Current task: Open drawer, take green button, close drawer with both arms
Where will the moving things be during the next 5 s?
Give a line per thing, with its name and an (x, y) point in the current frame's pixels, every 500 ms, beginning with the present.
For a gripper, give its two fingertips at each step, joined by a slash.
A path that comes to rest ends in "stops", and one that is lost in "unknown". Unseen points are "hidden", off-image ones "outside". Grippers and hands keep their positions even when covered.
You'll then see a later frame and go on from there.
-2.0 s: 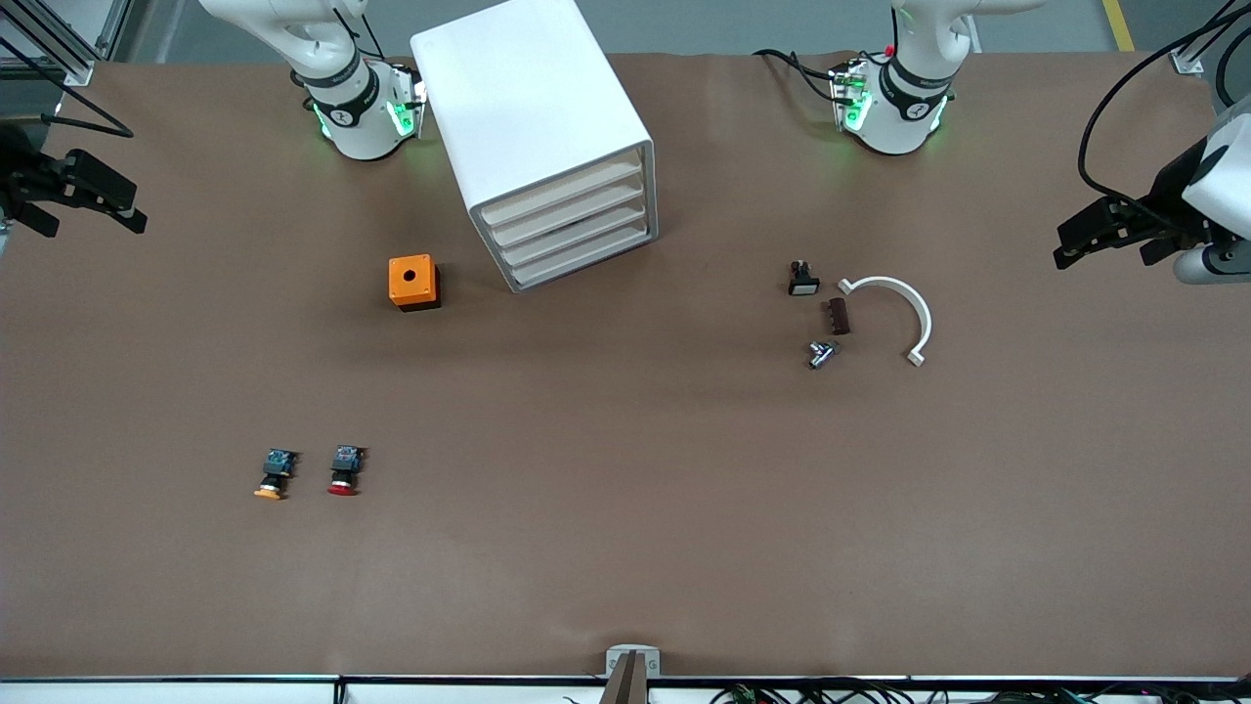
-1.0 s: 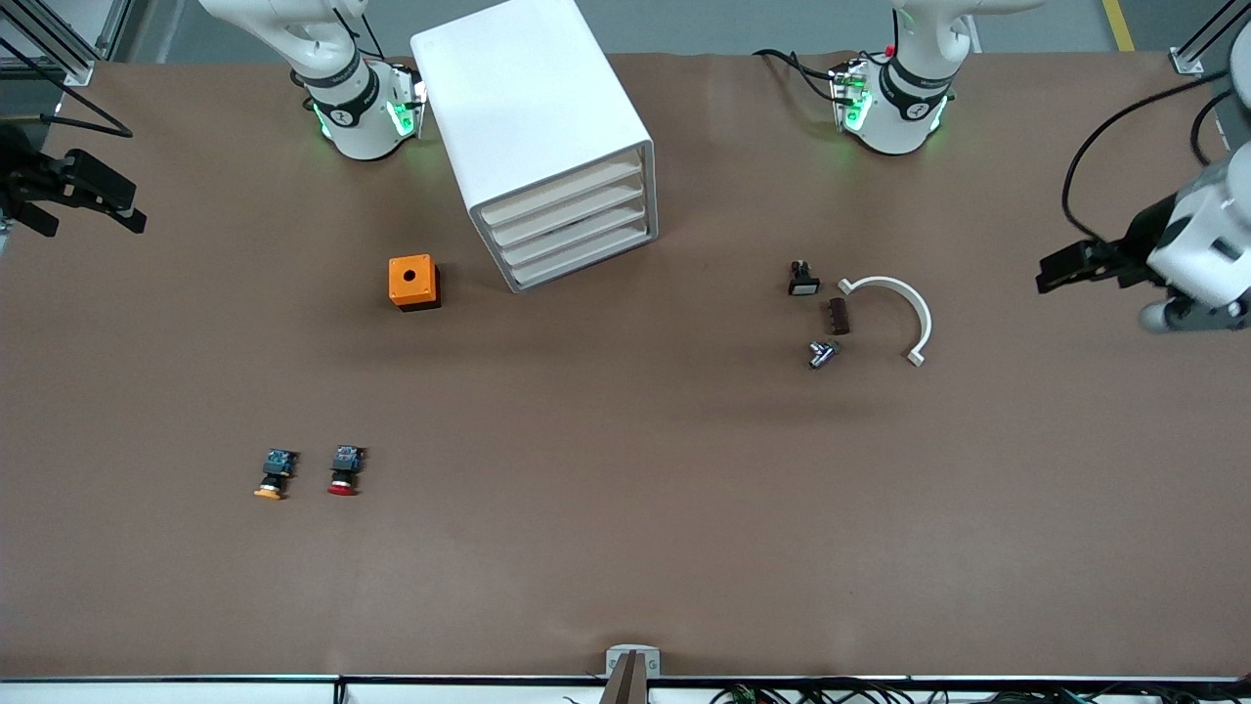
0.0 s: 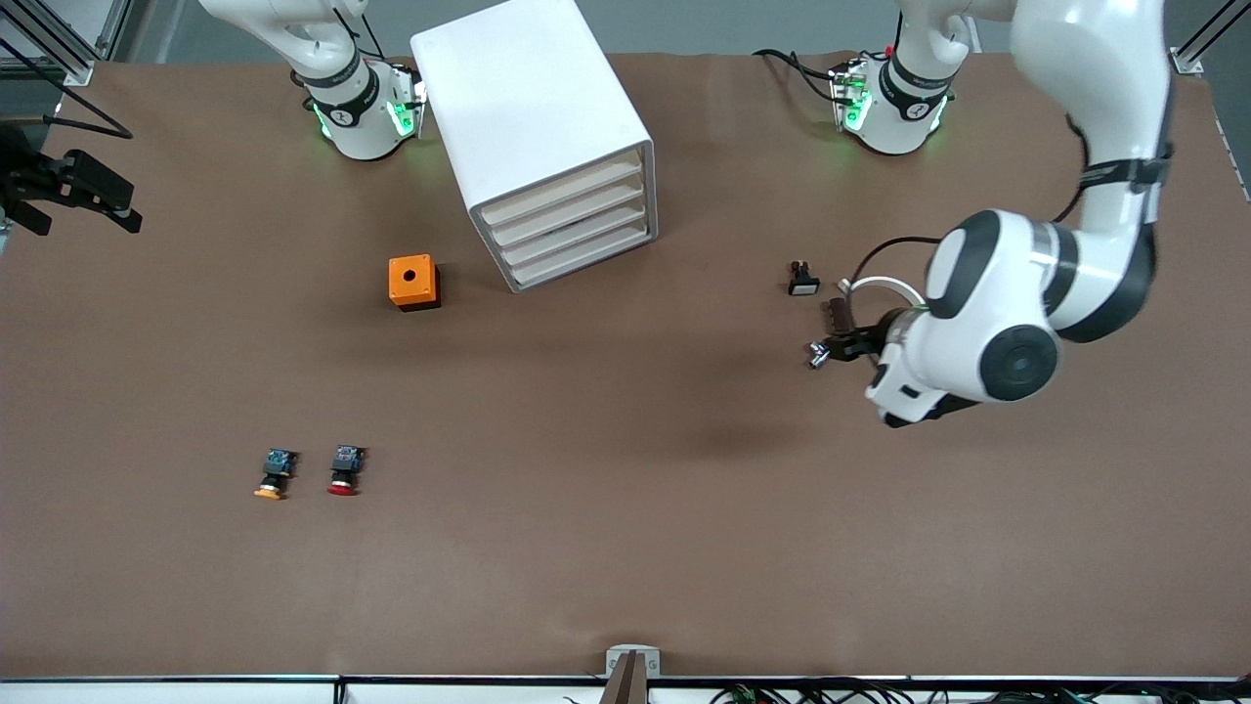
white drawer: (553, 198) (553, 198) (553, 198) (553, 198) (553, 198) (553, 198) (554, 198) (556, 202) (560, 211) (571, 235) (582, 258)
green push button: hidden hidden hidden hidden hidden hidden hidden hidden (578, 243) (590, 268) (602, 293)
robot's left gripper: (834, 338)/(892, 321) (713, 337)/(753, 297) (664, 323)/(679, 275) (635, 292)/(640, 251) (621, 251)/(623, 223) (620, 230)/(620, 210) (613, 209)/(613, 202) (614, 209)/(614, 206) (628, 236)/(628, 232) (645, 264)/(645, 260) (662, 283)/(661, 278)
robot's right gripper: (51, 228)/(135, 226) (53, 224)/(136, 221) (56, 223)/(139, 220) (59, 220)/(142, 217) (61, 220)/(143, 217) (65, 220)/(146, 217) (64, 220)/(144, 217) (87, 252)/(162, 251) (131, 292)/(198, 300) (311, 267)/(363, 305) (468, 261)/(509, 304)

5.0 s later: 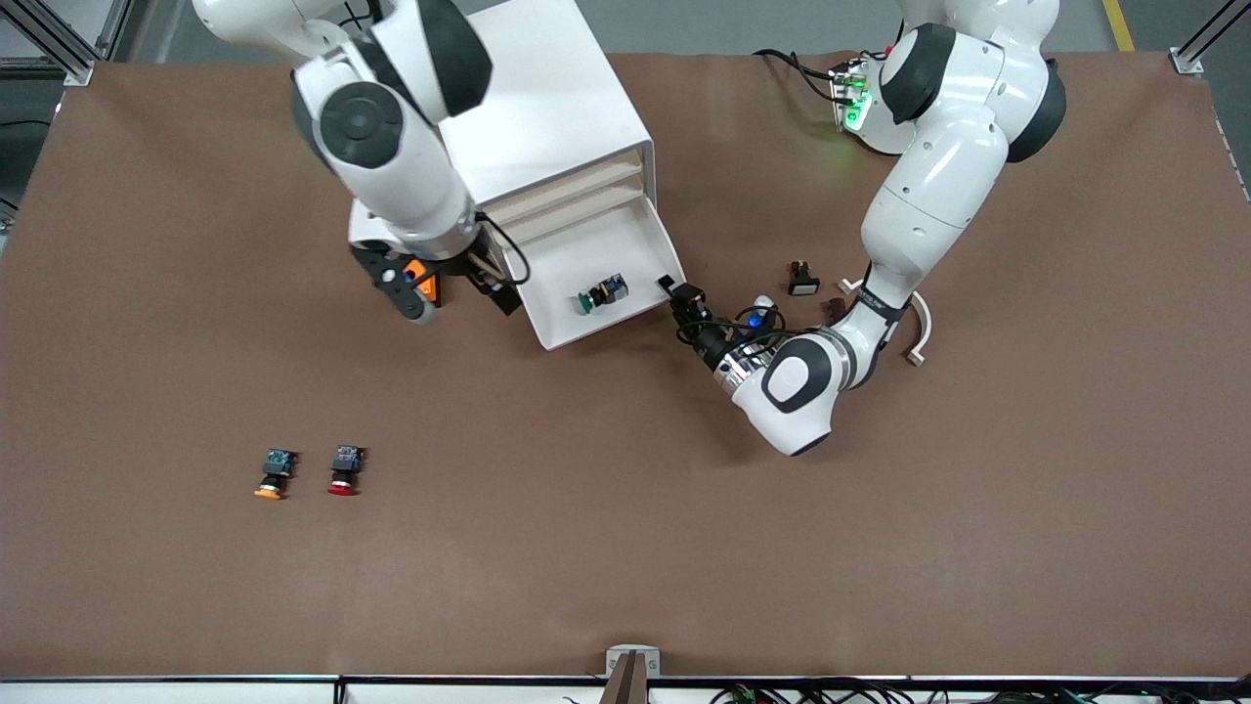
green push button: (602, 293) (603, 294) (603, 295) (604, 295) (602, 296) (563, 321) (459, 402) (411, 436) (393, 459) (400, 467) (405, 466)
robot's left gripper: (661, 283)/(661, 278) (663, 309)/(670, 280) (660, 343)/(685, 297) (683, 367)/(719, 325) (706, 417)/(746, 378) (707, 455)/(749, 418) (703, 450)/(746, 414) (699, 444)/(741, 408) (666, 415)/(710, 383) (636, 383)/(680, 354) (616, 364)/(660, 337)
robot's right gripper: (468, 261)/(508, 304) (556, 279)/(588, 322) (593, 275)/(623, 316) (598, 271)/(626, 310) (603, 279)/(615, 294) (574, 300)/(589, 313) (432, 388)/(452, 395) (388, 424)/(407, 426) (388, 445)/(406, 445) (395, 455)/(413, 456) (395, 454)/(424, 455)

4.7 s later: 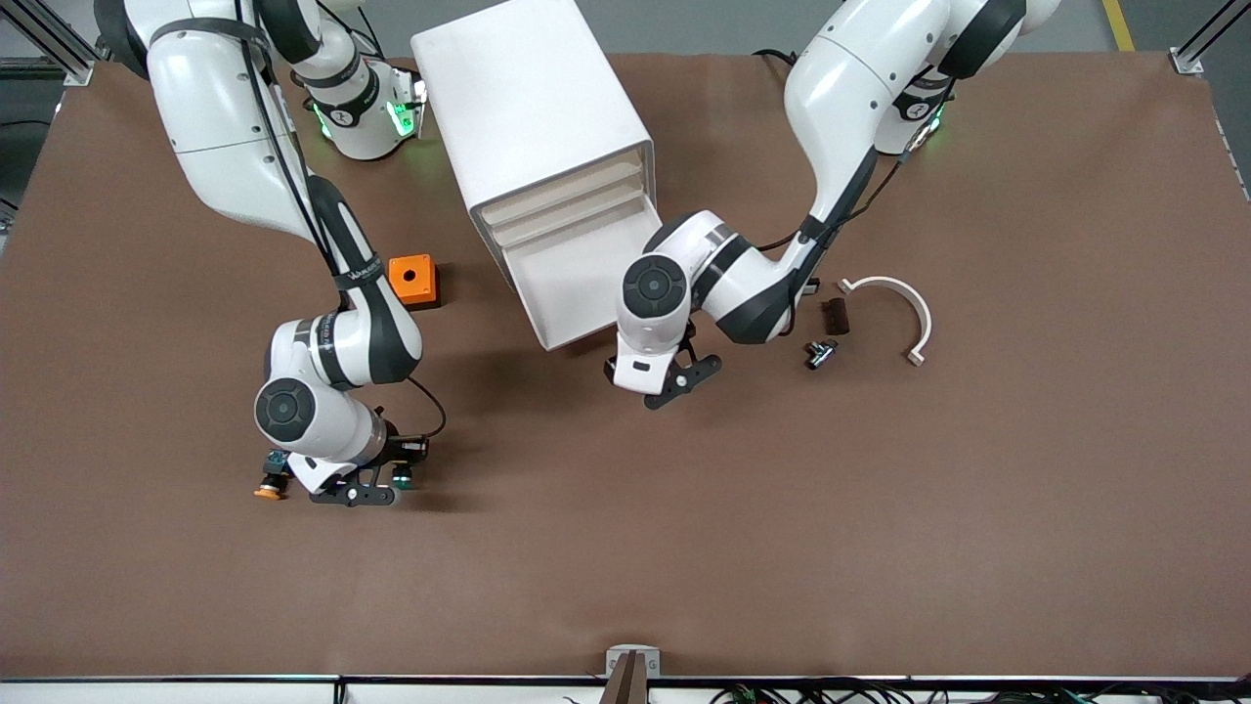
white drawer: (584, 260) (578, 247) (571, 234) (563, 217) (553, 198) stops
robot's left gripper: (626, 373)/(670, 346) (607, 355)/(651, 329) (587, 331)/(632, 306) (565, 299)/(607, 272) (553, 280)/(592, 250) (546, 274)/(584, 243) (553, 309)/(592, 278) (615, 345)/(659, 308) (795, 342)/(849, 308) (910, 319)/(978, 300) (1003, 302)/(1075, 291)
robot's right gripper: (397, 455)/(415, 456) (386, 455)/(429, 456) (331, 448)/(386, 443) (230, 396)/(295, 393) (144, 322)/(216, 321) (95, 301)/(168, 305) (86, 299)/(160, 304) (48, 264)/(130, 269) (44, 251)/(124, 258) (22, 227)/(104, 233) (33, 228)/(117, 230)

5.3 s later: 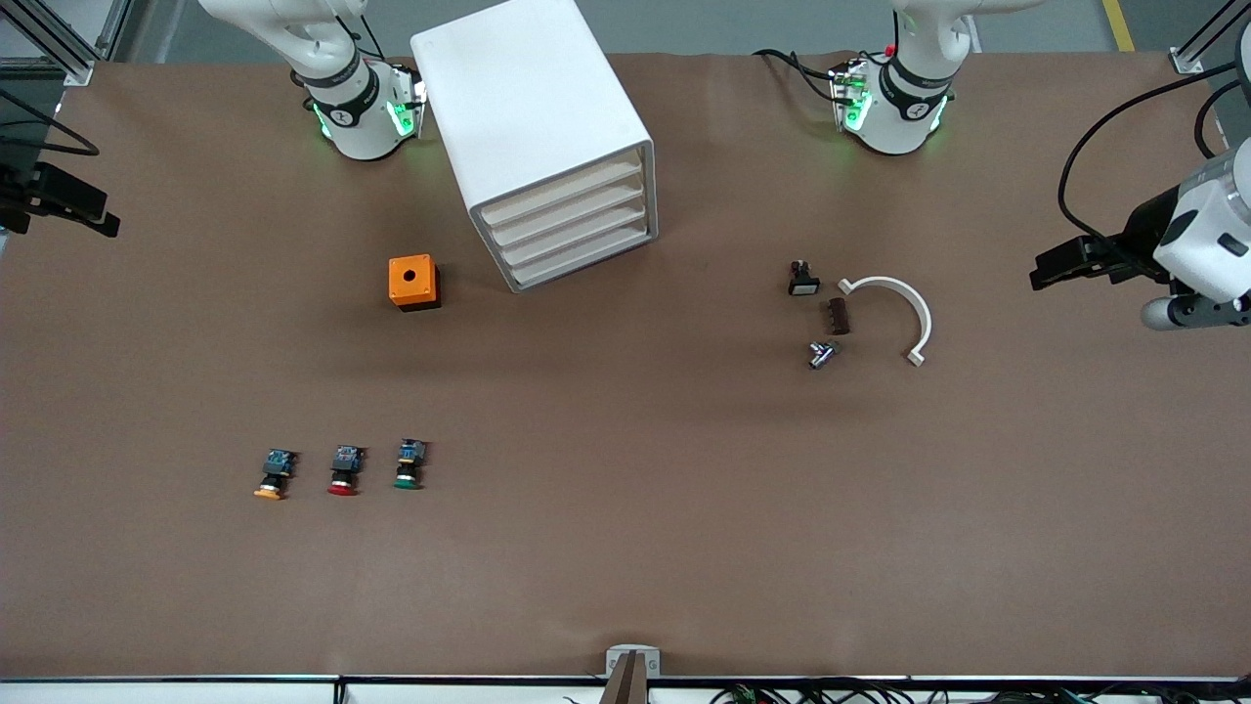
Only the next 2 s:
robot's left gripper: (1035, 283)/(1107, 277) (1041, 267)/(1113, 261) (1074, 245)/(1154, 241) (1061, 248)/(1140, 244) (1050, 248)/(1128, 245)
robot's right gripper: (30, 225)/(114, 228) (26, 226)/(111, 229) (17, 212)/(102, 213) (14, 213)/(98, 215) (7, 212)/(93, 213)

